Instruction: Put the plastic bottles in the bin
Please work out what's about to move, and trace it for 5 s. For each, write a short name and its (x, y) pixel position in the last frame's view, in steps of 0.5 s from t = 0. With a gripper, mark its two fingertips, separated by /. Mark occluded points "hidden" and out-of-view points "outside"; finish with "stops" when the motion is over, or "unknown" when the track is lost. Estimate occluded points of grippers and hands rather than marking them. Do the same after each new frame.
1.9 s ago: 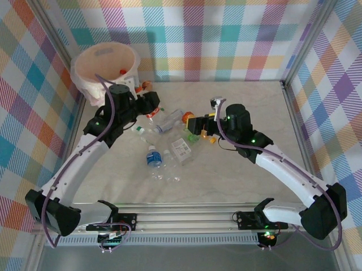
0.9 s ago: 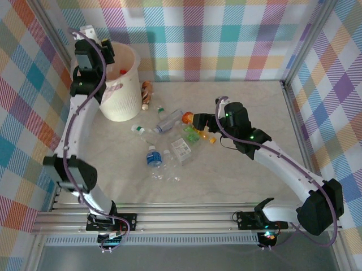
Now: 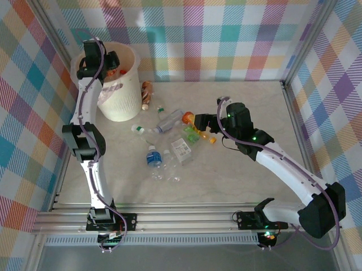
blue-label water bottle: (155, 163) (155, 163) (155, 163) (155, 163) (155, 163) (153, 164) (148, 165) (144, 167) (138, 153) (131, 139) (126, 117)
robot's left gripper: (98, 62)/(111, 57) (98, 61)/(115, 53) (101, 64)/(121, 54) (113, 113)/(132, 103) (135, 153)/(151, 144) (142, 162)/(157, 155) (139, 164)/(154, 158) (140, 167)/(151, 162) (136, 165)/(147, 160) (126, 155)/(136, 148) (123, 114)/(132, 107)
robot's right gripper: (197, 117)/(215, 116) (198, 117)/(216, 116) (200, 121)/(218, 123) (200, 121)/(218, 124) (199, 121)/(217, 124) (193, 122)/(209, 123) (179, 130)/(193, 124) (179, 140)/(192, 130) (176, 143)/(188, 131) (176, 134)/(191, 126) (179, 128)/(195, 121)

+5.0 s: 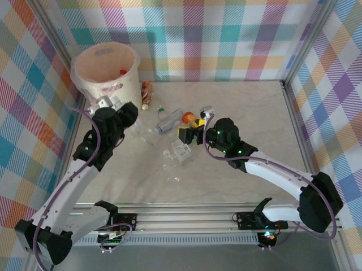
blue-label water bottle: (126, 117) (111, 71) (100, 51) hidden hidden hidden (105, 81) hidden (105, 81) stops
orange juice bottle: (197, 126) (197, 126) (197, 126) (197, 126) (197, 126) (197, 126) (197, 126) (197, 126) (197, 126) (195, 123) (192, 119)
robot's left gripper: (123, 113)/(132, 106) (102, 65)/(113, 58) (84, 46)/(96, 38) (94, 58)/(106, 54) (83, 61)/(95, 56) (76, 64)/(94, 55) (80, 58)/(99, 45) (107, 72)/(122, 60) (114, 96)/(128, 85) (116, 110)/(130, 99) (127, 110)/(139, 100)
robot's right gripper: (179, 128)/(195, 121) (184, 125)/(200, 119) (185, 127)/(202, 121) (185, 130)/(203, 125) (186, 130)/(204, 126) (189, 130)/(206, 128) (194, 134)/(213, 133) (201, 136)/(218, 135) (208, 145)/(219, 138) (209, 145)/(215, 139) (211, 141)/(215, 138)

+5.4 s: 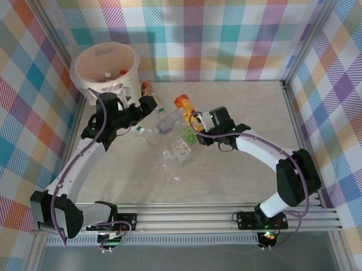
orange juice bottle: (189, 116) (174, 116) (159, 116) (158, 116) (154, 116) (140, 107) (120, 81) (103, 51) (101, 49) (107, 62) (111, 66)
robot's left gripper: (145, 112)/(157, 103) (159, 116)/(171, 106) (161, 111)/(168, 106) (160, 112)/(166, 108) (153, 110)/(159, 106) (133, 103)/(141, 99) (110, 76)/(119, 72) (91, 39)/(101, 35) (90, 41)/(100, 37) (95, 53)/(109, 48) (94, 56)/(110, 48)
robot's right gripper: (199, 136)/(203, 134) (176, 137)/(179, 135) (168, 139)/(170, 138) (167, 140)/(174, 137) (175, 132)/(190, 125) (186, 129)/(204, 122) (187, 127)/(205, 121) (188, 129)/(206, 122) (192, 128)/(211, 122) (194, 129)/(213, 124) (194, 129)/(213, 125)

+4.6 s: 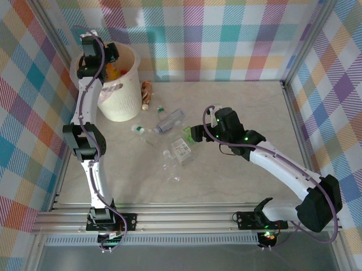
orange juice bottle: (108, 65) (112, 67) (117, 68) stops
clear bottle with white cap and green neck: (145, 135) (145, 135) (145, 135) (145, 135) (145, 135) (145, 135) (145, 135) (145, 135) (144, 133) (132, 129) (113, 123)
robot's left gripper: (94, 53)/(110, 47) (94, 56)/(110, 49) (96, 56)/(115, 45) (114, 97)/(134, 86) (133, 134)/(147, 120) (140, 142)/(153, 128) (142, 143)/(154, 131) (139, 144)/(151, 134) (142, 144)/(153, 137) (141, 141)/(150, 135) (122, 137)/(131, 130)
robot's right gripper: (194, 129)/(213, 124) (194, 129)/(213, 125) (193, 130)/(212, 126) (192, 128)/(211, 125) (191, 127)/(210, 124) (191, 127)/(210, 124) (191, 127)/(210, 123) (191, 127)/(211, 123) (192, 127)/(211, 123) (188, 128)/(206, 123) (181, 129)/(196, 121)

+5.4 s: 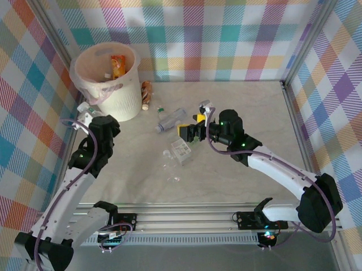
clear bottle with white cap and green neck: (97, 118) hidden hidden hidden (107, 76) (106, 77) hidden (106, 77) stops
square clear bottle with white label: (179, 147) (179, 147) (179, 147) (179, 147) (179, 147) (179, 147) (179, 147) (179, 147) (179, 147) (179, 146) (176, 136)
robot's left gripper: (99, 128)/(108, 119) (91, 91)/(102, 84) (88, 61)/(99, 55) (81, 60)/(93, 55) (74, 62)/(93, 53) (88, 66)/(106, 55) (106, 74)/(120, 61) (122, 104)/(134, 90) (127, 130)/(137, 114) (133, 134)/(144, 119) (141, 135)/(154, 121)
robot's right gripper: (179, 126)/(193, 117) (185, 122)/(202, 115) (190, 121)/(207, 114) (195, 120)/(213, 114) (196, 120)/(214, 115) (196, 124)/(215, 120) (193, 138)/(210, 136) (181, 161)/(197, 153) (179, 159)/(196, 150) (179, 159)/(194, 152) (176, 150)/(190, 143)

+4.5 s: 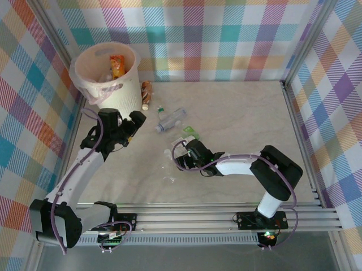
square clear bottle with white label: (179, 146) (176, 136) (169, 132) (164, 129) (159, 121) (140, 98) (119, 66) (105, 53) (110, 66) stops
robot's left gripper: (133, 134)/(144, 119) (140, 134)/(153, 121) (152, 131)/(164, 120) (157, 125)/(164, 120) (154, 123)/(161, 118) (131, 93)/(139, 87) (102, 56)/(111, 48) (89, 47)/(98, 38) (84, 61)/(97, 46) (88, 64)/(102, 48) (117, 62)/(134, 49)
robot's right gripper: (179, 160)/(194, 152) (176, 151)/(190, 144) (165, 142)/(178, 135) (161, 142)/(173, 136) (160, 146)/(174, 136) (169, 137)/(185, 124) (176, 140)/(193, 126) (181, 141)/(198, 127) (186, 139)/(205, 127) (193, 134)/(213, 128) (194, 137)/(211, 134)

